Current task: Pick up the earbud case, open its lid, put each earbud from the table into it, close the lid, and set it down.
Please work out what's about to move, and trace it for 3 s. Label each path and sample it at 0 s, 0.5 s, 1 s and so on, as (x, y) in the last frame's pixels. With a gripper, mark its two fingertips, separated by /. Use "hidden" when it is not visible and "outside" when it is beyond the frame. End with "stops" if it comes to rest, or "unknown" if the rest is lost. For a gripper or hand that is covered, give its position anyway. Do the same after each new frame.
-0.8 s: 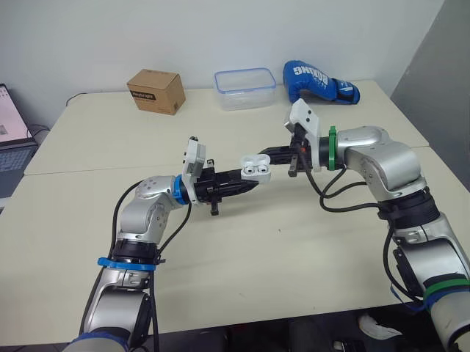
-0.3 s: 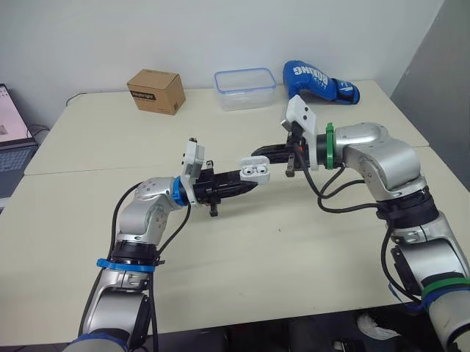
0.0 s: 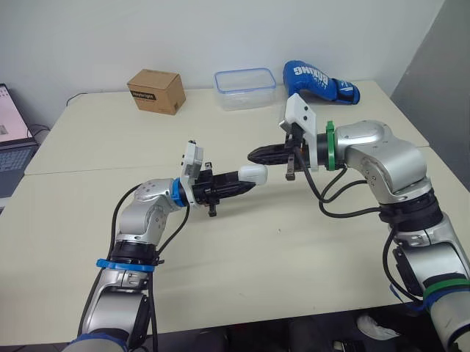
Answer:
white earbud case: (253, 175) (249, 173) (242, 180) (245, 192) (249, 203) stops
left gripper: (256, 184)/(253, 175) (252, 181)/(250, 172) (245, 188)/(243, 180) (248, 198)/(246, 192) (252, 209)/(250, 204) (228, 221)/(220, 214) (204, 232)/(190, 225)
right gripper: (248, 155)/(248, 158) (260, 149)/(261, 152) (284, 161)/(285, 164) (293, 179)/(294, 182) (303, 197)/(303, 199) (301, 213)/(302, 216) (300, 230)/(301, 233)

